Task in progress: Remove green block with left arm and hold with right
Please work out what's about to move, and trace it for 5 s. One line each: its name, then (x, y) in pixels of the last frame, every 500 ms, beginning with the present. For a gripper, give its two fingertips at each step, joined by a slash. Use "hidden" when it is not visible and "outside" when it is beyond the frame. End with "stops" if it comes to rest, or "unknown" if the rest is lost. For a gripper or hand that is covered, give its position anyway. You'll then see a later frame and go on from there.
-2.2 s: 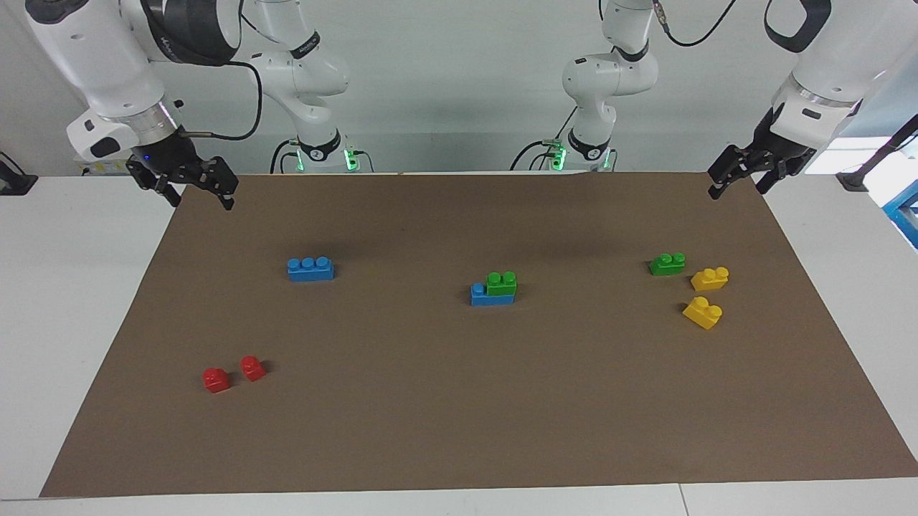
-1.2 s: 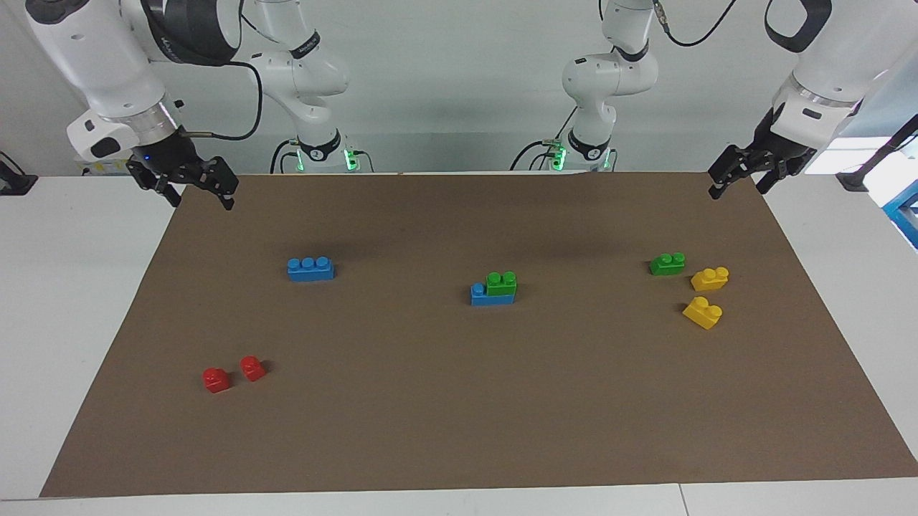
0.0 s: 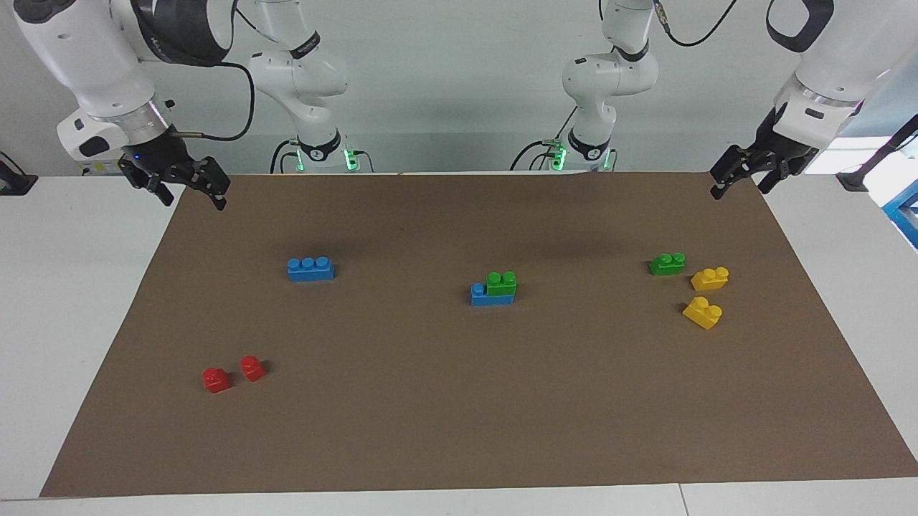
robot's left gripper: (719, 195)/(763, 189) (718, 195)/(762, 190) (717, 195)/(761, 190) (715, 194)/(758, 189) (701, 198)/(735, 182) (645, 208)/(664, 182) (603, 229)/(599, 197) (560, 248)/(553, 217) (539, 267)/(529, 236) (527, 275)/(515, 244) (520, 281)/(507, 250)
robot's right gripper: (171, 203)/(220, 206) (177, 201)/(224, 208) (295, 219)/(313, 246) (387, 248)/(391, 284) (420, 255)/(423, 291) (435, 264)/(439, 299) (455, 268)/(458, 303) (469, 269)/(472, 303) (476, 275)/(478, 307) (478, 282)/(478, 308) (479, 290)/(479, 304)

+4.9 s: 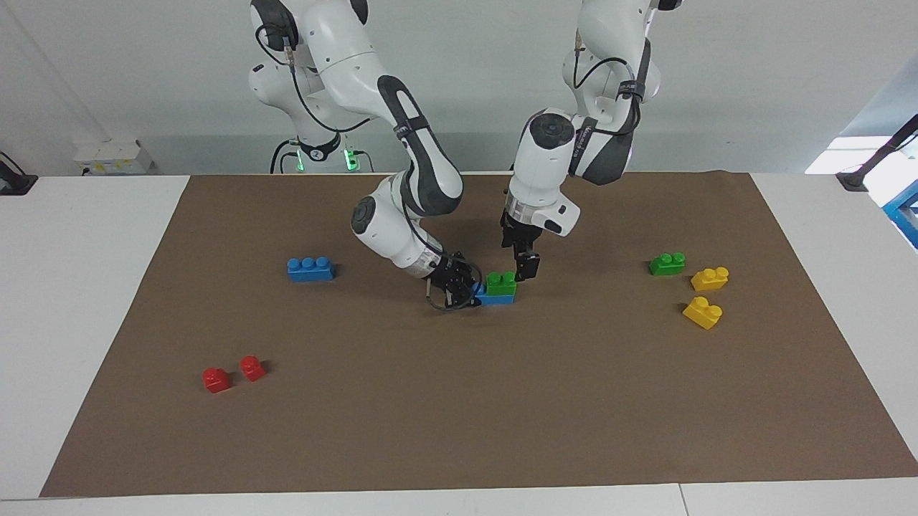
green block: (502, 284) (501, 286) (501, 287) (501, 288) (502, 287) (502, 287) (516, 275) (546, 267) (595, 268) (639, 270) (648, 279)
long blue block: (492, 295) (492, 296) (492, 297) (492, 298) (493, 298) (493, 298) (495, 298) (489, 302) (401, 313) (325, 321) (317, 319)
robot's left gripper: (520, 280)/(507, 249) (518, 288)/(505, 256) (514, 294)/(501, 263) (513, 298)/(500, 269) (510, 294)/(505, 282) (512, 293)/(507, 281) (527, 281)/(521, 269) (559, 274)/(555, 261) (606, 279)/(606, 267) (646, 279)/(649, 268) (662, 289)/(666, 278)
robot's right gripper: (479, 290)/(479, 304) (480, 291)/(479, 304) (479, 294)/(478, 306) (478, 294)/(478, 306) (480, 294)/(480, 306) (481, 293)/(481, 305) (481, 295)/(481, 307) (475, 300)/(475, 312) (386, 327)/(385, 340) (315, 321)/(314, 334) (303, 318)/(301, 331)

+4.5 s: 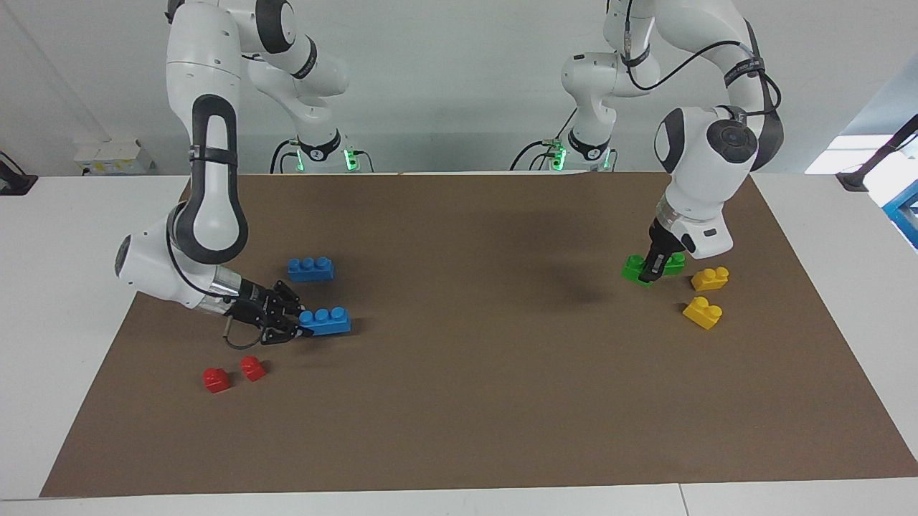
green block: (638, 269) (648, 279) (655, 290) (651, 306) stops
robot's left gripper: (645, 280)/(648, 268) (662, 288)/(666, 277) (661, 305)/(664, 294) (657, 317)/(660, 306) (657, 320)/(662, 305) (670, 313)/(683, 285) (687, 282)/(708, 255) (698, 223)/(737, 209) (702, 189)/(748, 184) stops
robot's right gripper: (316, 321)/(315, 334) (303, 318)/(302, 331) (298, 317)/(296, 330) (301, 316)/(299, 330) (291, 297)/(283, 334) (259, 256)/(261, 288) (242, 210)/(278, 223) (209, 198)/(257, 206) (204, 191)/(253, 198) stops

